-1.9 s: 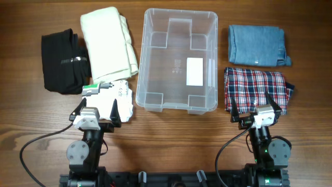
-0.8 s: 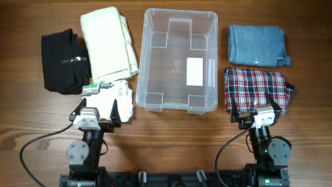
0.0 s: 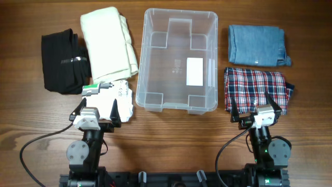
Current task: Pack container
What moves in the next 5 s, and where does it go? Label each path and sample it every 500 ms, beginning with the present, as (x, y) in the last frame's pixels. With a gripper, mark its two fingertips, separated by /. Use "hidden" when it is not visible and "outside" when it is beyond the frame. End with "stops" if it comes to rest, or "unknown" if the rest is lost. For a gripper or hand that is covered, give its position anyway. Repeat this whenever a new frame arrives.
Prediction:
folded red plaid cloth: (257, 91) (257, 91) (257, 91) (257, 91) (257, 91) (257, 91) (257, 91) (256, 91) (254, 90) (250, 96) (266, 78)
robot's right gripper: (235, 97)/(265, 92) (234, 96)/(259, 94) (261, 90)/(286, 98) (258, 74)/(289, 83) (295, 83)/(320, 102) (282, 82)/(305, 95) (274, 84)/(296, 95) (268, 87)/(286, 99) (268, 89)/(276, 96) (267, 97)/(267, 98) (287, 71)/(289, 73)

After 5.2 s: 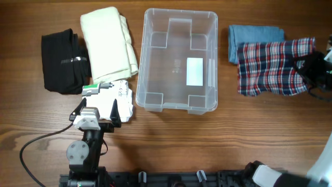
folded red plaid cloth: (275, 67) (238, 66) (202, 65) (173, 65) (175, 71) (172, 75) (173, 80) (173, 82) (175, 84) stops
robot's right gripper: (293, 60)/(295, 62) (249, 42)/(251, 43) (198, 46)/(200, 48) (186, 55)/(189, 57) (187, 61)/(190, 63) (183, 69)/(185, 71) (184, 71)/(186, 72) (186, 76)/(191, 78) (182, 76)/(203, 75) (187, 75)/(207, 72) (199, 75)/(200, 75)

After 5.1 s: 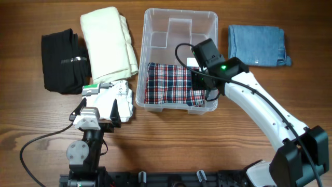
folded blue jeans: (258, 46) (258, 46) (258, 46) (258, 46) (258, 46) (258, 46) (258, 46) (258, 46) (256, 48) (256, 52) (256, 55)
robot's right gripper: (201, 81)/(201, 81) (202, 91)/(202, 91) (198, 81)/(199, 81) (198, 81)/(199, 81) (199, 83)/(202, 82) (241, 47)/(250, 50) (296, 23)/(315, 36) (271, 29)/(288, 38) (263, 55)/(271, 60) (261, 54)/(276, 63) (283, 52)/(303, 69)

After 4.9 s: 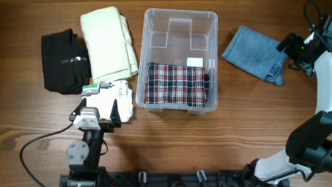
folded blue jeans: (256, 55) (256, 55) (256, 54) (255, 53) (254, 50) (260, 38) (269, 19) (225, 21) (181, 24) (174, 32) (173, 37)
robot's right gripper: (281, 48)/(302, 64) (270, 59)/(287, 75) (264, 66)/(280, 83) (264, 67)/(272, 75) (264, 66)/(265, 67) (278, 44)/(280, 45) (284, 21)/(286, 22) (215, 21)/(217, 21) (195, 29)/(197, 29) (187, 36)/(189, 36) (180, 36)/(194, 34)

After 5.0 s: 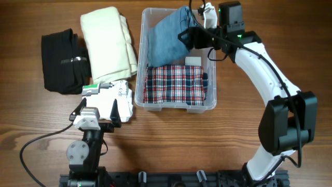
folded blue jeans: (173, 37) (177, 47) stops
robot's left gripper: (86, 99)/(114, 100) (86, 99)/(114, 100) (86, 99)/(114, 100) (86, 99)/(114, 100) (89, 98)/(116, 99) (89, 85)/(116, 81) (120, 66)/(131, 63) (127, 65)/(142, 64) (131, 63)/(136, 62) (131, 62)/(131, 62) (139, 65)/(139, 65)
robot's right gripper: (180, 36)/(195, 34) (200, 22)/(219, 17) (248, 41)/(277, 49) (274, 53)/(301, 67) stops

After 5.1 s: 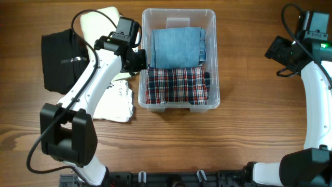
folded black garment: (65, 62) (65, 62) (65, 62) (65, 62) (65, 62) (64, 62) (74, 22) (134, 30) (182, 38) (180, 45) (179, 46)
robot's left gripper: (140, 65)/(140, 65) (100, 72)/(102, 71) (37, 77)/(57, 59) (36, 63)/(59, 53) (46, 70)/(66, 61) (55, 65)/(55, 65) (62, 14)/(62, 13) (160, 21)/(161, 21) (174, 37)/(175, 37) (161, 45)/(176, 42) (141, 42)/(161, 40)

